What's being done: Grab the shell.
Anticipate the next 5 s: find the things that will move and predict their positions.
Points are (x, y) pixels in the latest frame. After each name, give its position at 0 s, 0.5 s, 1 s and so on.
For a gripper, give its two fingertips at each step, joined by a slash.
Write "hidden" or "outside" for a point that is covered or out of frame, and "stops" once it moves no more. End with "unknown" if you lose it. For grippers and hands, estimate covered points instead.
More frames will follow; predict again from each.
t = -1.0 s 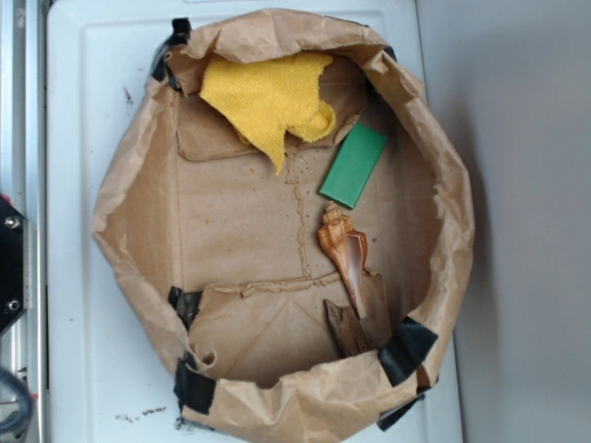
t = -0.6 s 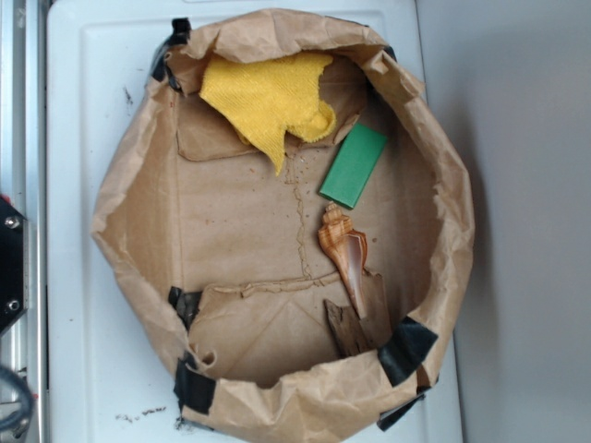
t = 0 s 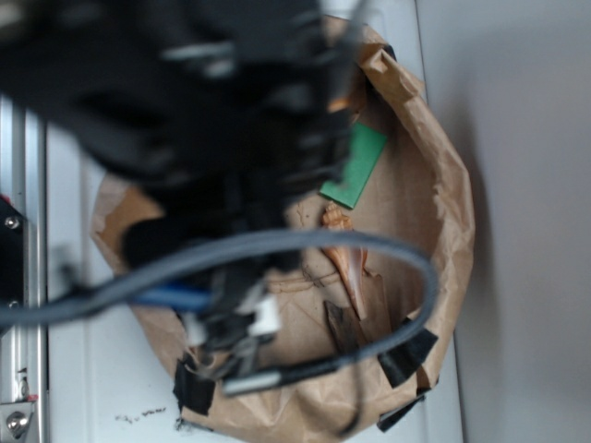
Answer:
black robot gripper: (242, 305)/(208, 152) (337, 232)/(218, 132) (344, 189)/(208, 150) (344, 190)/(211, 154) (349, 195)/(224, 157) (365, 208)/(259, 164) (390, 224)/(298, 175) (399, 233)/(311, 184) (387, 267)/(305, 214) (377, 290)/(298, 235) (371, 275)/(288, 218)

